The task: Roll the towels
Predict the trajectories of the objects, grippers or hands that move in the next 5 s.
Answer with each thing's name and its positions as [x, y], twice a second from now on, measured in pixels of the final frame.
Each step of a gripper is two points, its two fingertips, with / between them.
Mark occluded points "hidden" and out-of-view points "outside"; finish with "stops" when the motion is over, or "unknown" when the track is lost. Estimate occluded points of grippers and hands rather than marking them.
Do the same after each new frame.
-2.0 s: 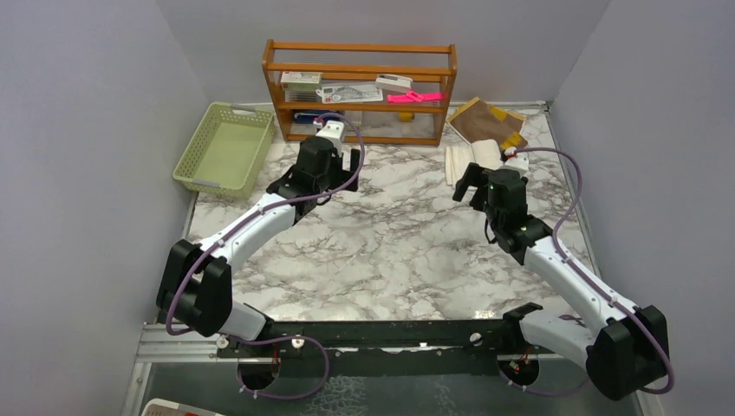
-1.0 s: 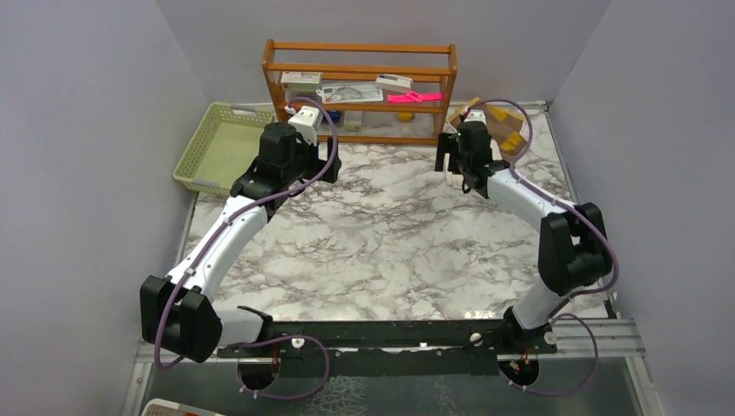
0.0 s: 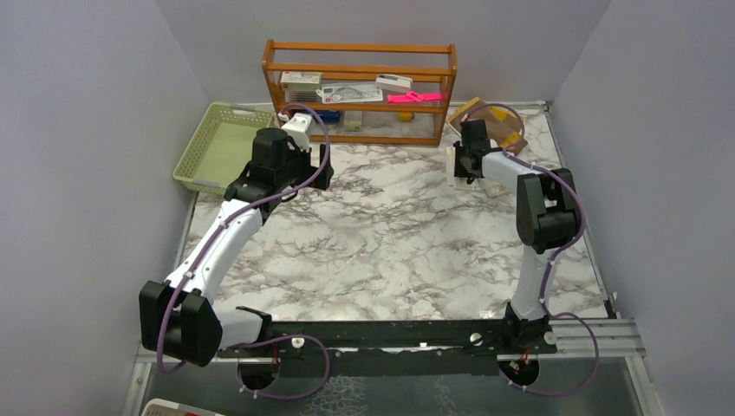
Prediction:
cream towel: [474, 162] [471, 170] [410, 172] [388, 155] [386, 153] [371, 147] [370, 151] [404, 161] [256, 176] [312, 195] [351, 210]
robot's left gripper: [301, 163]/[332, 170] [300, 131]/[333, 135] [328, 150]/[356, 149] [329, 141]/[356, 149] [358, 164]/[358, 164] [306, 102]/[306, 102] [335, 101]/[335, 101] [323, 93]/[323, 93] [173, 134]/[173, 134] [313, 86]/[313, 86] [367, 97]/[398, 108]
robot's right gripper: [459, 173]/[464, 173] [462, 162]/[464, 162] [401, 138]/[402, 137] [386, 95]/[388, 94] [391, 107]/[393, 106] [418, 92]/[419, 91] [462, 102]/[464, 101] [447, 95]/[449, 94] [317, 138]/[318, 136] [405, 156]/[406, 155] [446, 181]/[485, 181]

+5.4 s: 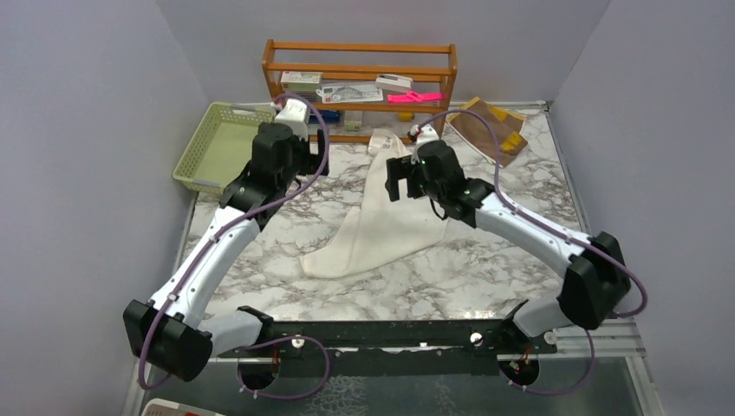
cream towel: [382, 222] [382, 222] [382, 222] [373, 217] [361, 211] [359, 227] [359, 236] [359, 236] [359, 236] [359, 236] [357, 189]
robot's left gripper: [292, 148]/[328, 153] [282, 248]/[308, 238] [302, 260]/[314, 252] [296, 232]/[297, 232] [256, 221]/[256, 221] [251, 197]/[252, 197] [258, 194]/[258, 194] [265, 200]/[265, 199] [266, 199]/[267, 199] [267, 198]/[267, 198] [254, 155]/[254, 155]
robot's right gripper: [387, 184]/[420, 174] [375, 183]/[404, 173] [379, 190]/[408, 180] [385, 155]/[413, 148] [405, 182]/[421, 179] [426, 243]/[443, 243] [426, 191]/[454, 188] [427, 203]/[452, 202] [423, 192]/[446, 191] [428, 186]/[431, 185] [442, 145]/[444, 145]

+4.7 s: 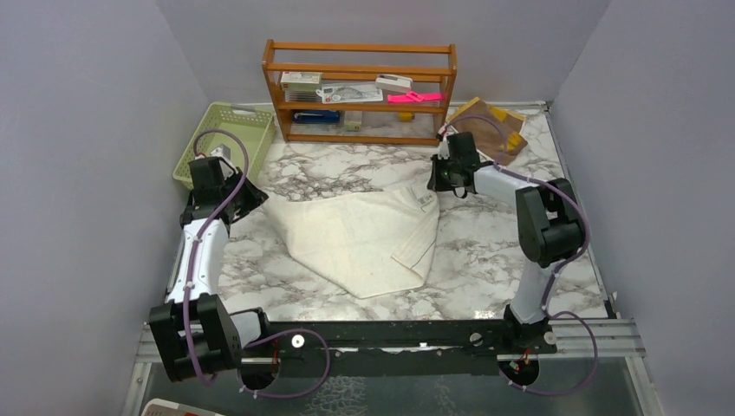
cream towel: [359, 236] [356, 156] [361, 182] [377, 209] [382, 208] [378, 198] [369, 142] [367, 180] [369, 224] [375, 208] [377, 205]
robot's left gripper: [266, 195]/[266, 195] [242, 126]/[243, 126] [226, 119]/[226, 119] [230, 141]/[230, 141] [257, 187]/[257, 187] [270, 149]/[271, 149] [247, 99]/[247, 99] [238, 133]/[238, 133] [277, 175]/[277, 175] [289, 156]/[289, 156] [290, 155]/[291, 155]
robot's right gripper: [429, 185]/[430, 185] [464, 127]/[466, 127] [511, 138]/[514, 137] [516, 162]/[518, 162] [491, 194]/[493, 194] [476, 175]/[478, 176] [493, 115]/[495, 115] [513, 150]/[515, 150] [475, 191]/[477, 192] [478, 163]/[482, 166] [465, 149]/[479, 151]

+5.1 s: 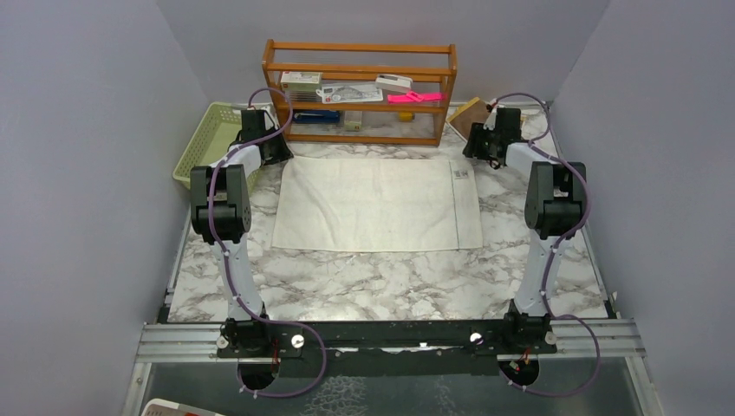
robot's left gripper: [290, 156]/[291, 155] [290, 158]/[291, 157] [289, 160]/[290, 159] [289, 152]/[290, 152] [287, 151]/[288, 151] [287, 175]/[287, 175] [285, 195]/[286, 195] [286, 213]/[287, 213] [282, 234]/[289, 228] [260, 216]/[285, 199] [273, 220]/[294, 211]
robot's right gripper: [464, 152]/[477, 154] [463, 160]/[473, 159] [468, 162]/[469, 162] [472, 144]/[473, 144] [480, 148]/[482, 148] [487, 178]/[488, 178] [492, 192]/[494, 192] [492, 207]/[494, 207] [491, 215]/[499, 219] [491, 204]/[512, 217] [470, 200]/[489, 209]

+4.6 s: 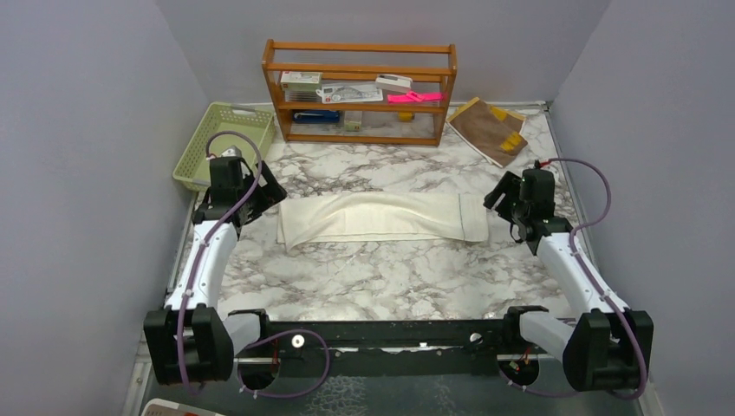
robot's left gripper: [259, 207]/[285, 192] [273, 221]/[294, 212] [279, 216]/[292, 211] [280, 201]/[280, 201] [280, 197]/[280, 197] [280, 197]/[280, 197] [278, 198]/[278, 198] [269, 180]/[285, 174] [326, 220]/[331, 218] [319, 228]/[323, 226] [291, 222]/[302, 216]
robot's right gripper: [488, 197]/[509, 209] [468, 199]/[487, 208] [468, 194]/[488, 202] [469, 195]/[489, 203] [470, 203]/[486, 211] [477, 207]/[479, 208] [482, 197]/[483, 197] [479, 185]/[492, 191] [440, 195]/[450, 197] [464, 201]/[474, 206] [465, 191]/[475, 198]

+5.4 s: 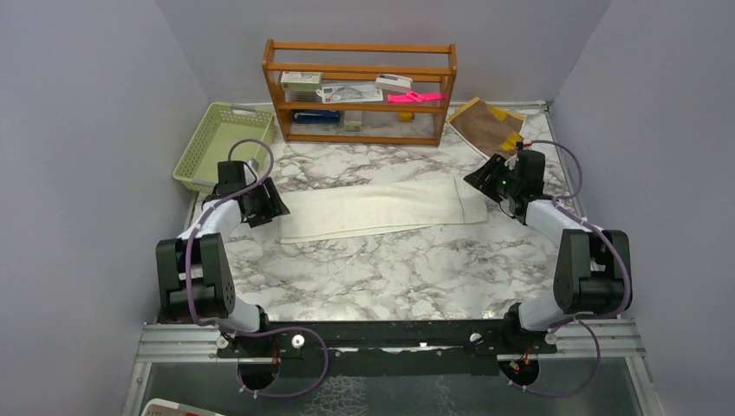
cream towel: [382, 209] [382, 209] [374, 210] [363, 210] [370, 207] [384, 205] [389, 204] [393, 205] stops
robot's left gripper: [273, 217]/[288, 210] [280, 223]/[290, 218] [288, 223]/[288, 223] [244, 211]/[244, 211] [320, 181]/[320, 181] [391, 184]/[391, 184] [416, 183]/[416, 183] [427, 186]/[427, 186] [423, 198]/[429, 198] [402, 170]/[408, 170] [353, 205]/[355, 205]
robot's right gripper: [466, 178]/[476, 185] [467, 176]/[477, 182] [465, 178]/[476, 184] [464, 181]/[475, 187] [464, 183]/[475, 189] [465, 184]/[475, 190] [465, 185]/[475, 191] [464, 185]/[475, 191] [465, 184]/[476, 190] [440, 180]/[452, 182] [419, 201]/[429, 203]

